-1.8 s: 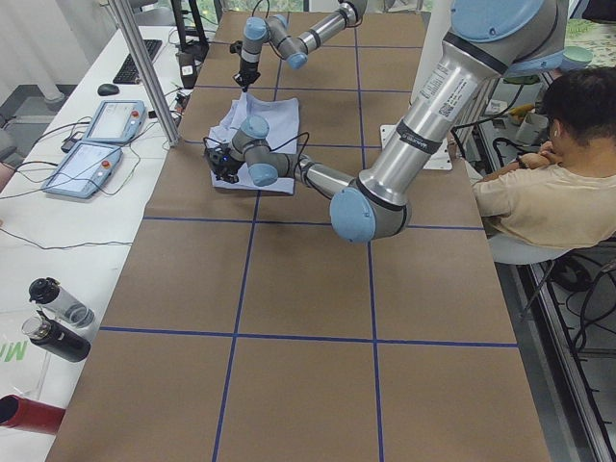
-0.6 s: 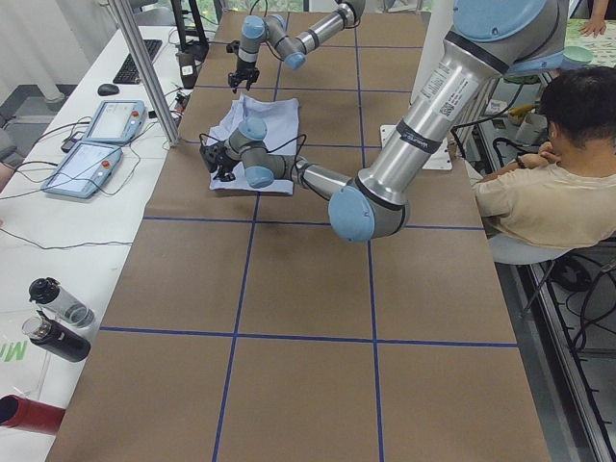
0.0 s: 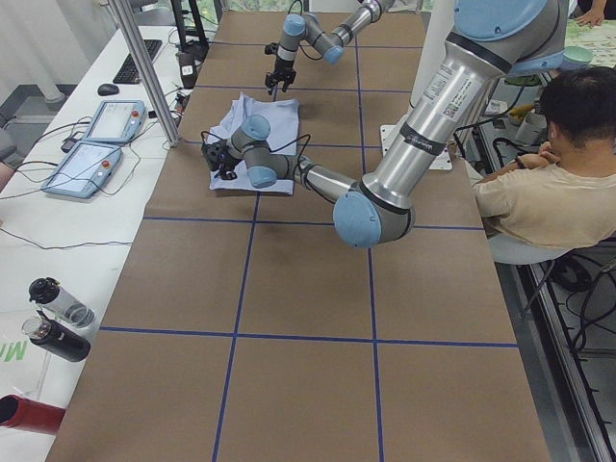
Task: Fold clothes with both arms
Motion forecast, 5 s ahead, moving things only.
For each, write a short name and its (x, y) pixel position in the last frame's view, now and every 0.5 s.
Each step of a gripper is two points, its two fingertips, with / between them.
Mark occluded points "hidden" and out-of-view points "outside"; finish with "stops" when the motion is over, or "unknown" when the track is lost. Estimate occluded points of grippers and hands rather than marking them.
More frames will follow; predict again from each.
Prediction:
light blue shirt: (258, 143) (258, 143) (258, 143) (258, 143) (278, 134) (298, 132) (316, 131) (329, 130) stops
robot's left gripper: (217, 177)/(213, 168) (218, 180)/(214, 170) (218, 181)/(213, 172) (219, 184)/(215, 175) (220, 184)/(216, 175) (226, 172)/(222, 163) (249, 155)/(244, 142) (289, 155)/(281, 142) (304, 174)/(295, 161) (315, 178)/(307, 167) (316, 177)/(309, 168)
robot's right gripper: (273, 95)/(286, 93) (286, 102)/(299, 99) (289, 104)/(299, 102) (294, 103)/(294, 103) (322, 95)/(322, 95) (373, 97)/(373, 97) (394, 100)/(397, 97) (357, 93)/(367, 88) (316, 92)/(329, 90) (308, 92)/(321, 90) (306, 93)/(320, 90)

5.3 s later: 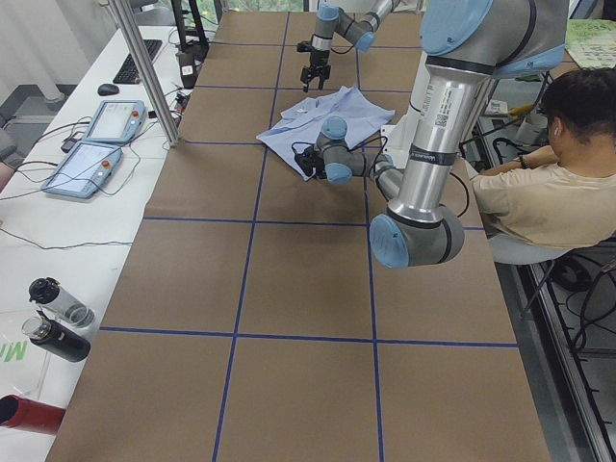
light blue shirt: (326, 130) (319, 133) (311, 136) (304, 138) (297, 141) (290, 143) stops
robot's left gripper: (315, 177)/(310, 170) (312, 173)/(311, 173) (296, 170)/(296, 170) (248, 169)/(248, 168) (225, 162)/(225, 161) (234, 154)/(230, 142) (248, 155)/(244, 142) (249, 159)/(245, 144) (250, 162)/(246, 147) stops
robot's right gripper: (306, 92)/(320, 90) (305, 91)/(318, 88) (304, 90)/(318, 87) (304, 89)/(318, 87) (303, 90)/(317, 88) (312, 103)/(324, 99) (332, 119)/(336, 110) (339, 123)/(337, 110) (339, 129)/(335, 115) (338, 127)/(333, 112) (338, 111)/(332, 96)

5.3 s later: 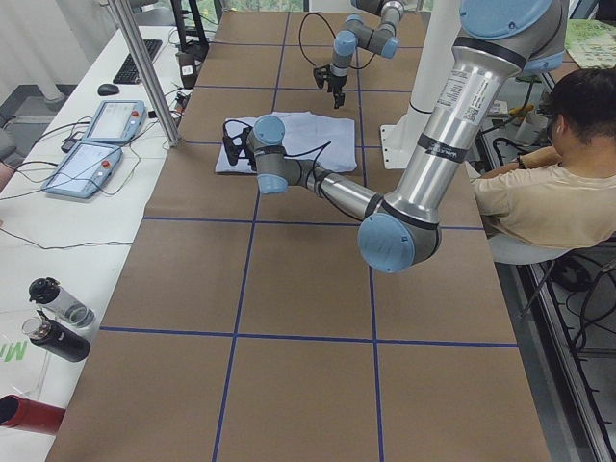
robot's right gripper: (337, 108)/(330, 93) (334, 112)/(334, 98) (334, 117)/(342, 107) (335, 121)/(345, 114) (332, 121)/(344, 116) (332, 122)/(345, 118) (333, 121)/(347, 118) (336, 122)/(349, 118) (338, 123)/(350, 119) (342, 123)/(348, 121) (344, 120)/(345, 120)

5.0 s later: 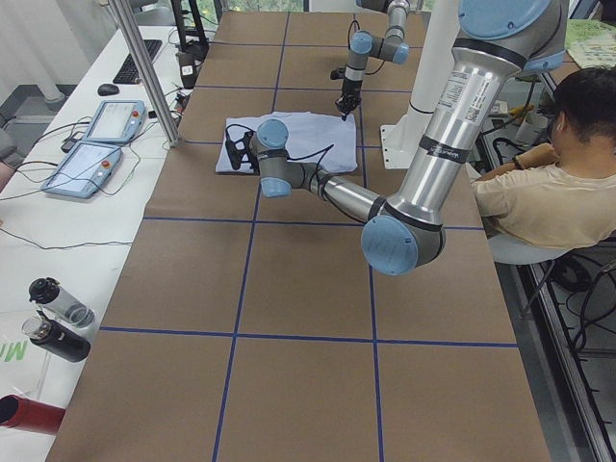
light blue shirt: (288, 143) (288, 143) (289, 143) (289, 143) (290, 143) (292, 142) (293, 142) (286, 141) (278, 141) (269, 141) (263, 141)
robot's left gripper: (253, 167)/(248, 152) (293, 165)/(287, 151) (336, 167)/(328, 155) (353, 172)/(345, 162) (357, 171)/(352, 165) (358, 167)/(357, 166) (361, 150)/(361, 150) (341, 137)/(341, 137) (296, 135)/(296, 135) (270, 138)/(270, 138) (251, 144)/(251, 144)
robot's right gripper: (344, 120)/(345, 120) (346, 117)/(346, 117) (346, 117)/(347, 117) (346, 117)/(347, 117) (346, 117)/(347, 117) (346, 117)/(347, 117) (348, 108)/(348, 108) (330, 96)/(330, 96) (297, 89)/(297, 89) (271, 98)/(272, 98) (258, 106)/(259, 106)

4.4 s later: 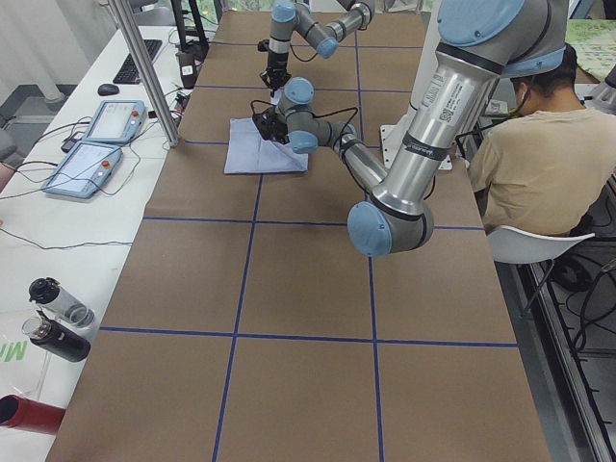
light blue shirt: (269, 142) (263, 141) (257, 141) (253, 141) stops
robot's left gripper: (272, 138)/(272, 138) (254, 144)/(253, 144) (238, 150)/(237, 150) (226, 151)/(226, 151) (211, 153)/(204, 139) (217, 161)/(212, 144) (224, 194)/(227, 176) (219, 239)/(230, 221) (211, 277)/(226, 257) (218, 287)/(237, 260) (237, 290)/(254, 262)
robot's right gripper: (274, 97)/(274, 97) (259, 105)/(260, 105) (253, 110)/(253, 110) (244, 109)/(247, 108) (228, 96)/(244, 92) (231, 94)/(248, 88) (246, 77)/(257, 70) (266, 51)/(271, 43) (286, 33)/(288, 25) (299, 27)/(299, 18) (305, 26)/(305, 18)

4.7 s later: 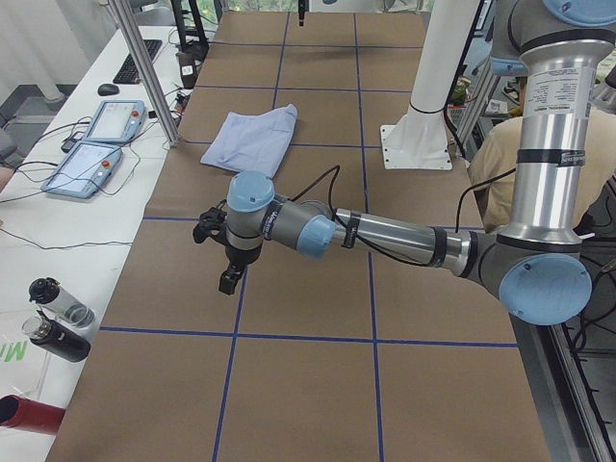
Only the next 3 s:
robot's left gripper: (231, 291)/(248, 263) (237, 289)/(253, 261) (244, 306)/(258, 276) (251, 313)/(263, 282) (253, 312)/(264, 280) (252, 307)/(265, 275) (252, 303)/(264, 272)

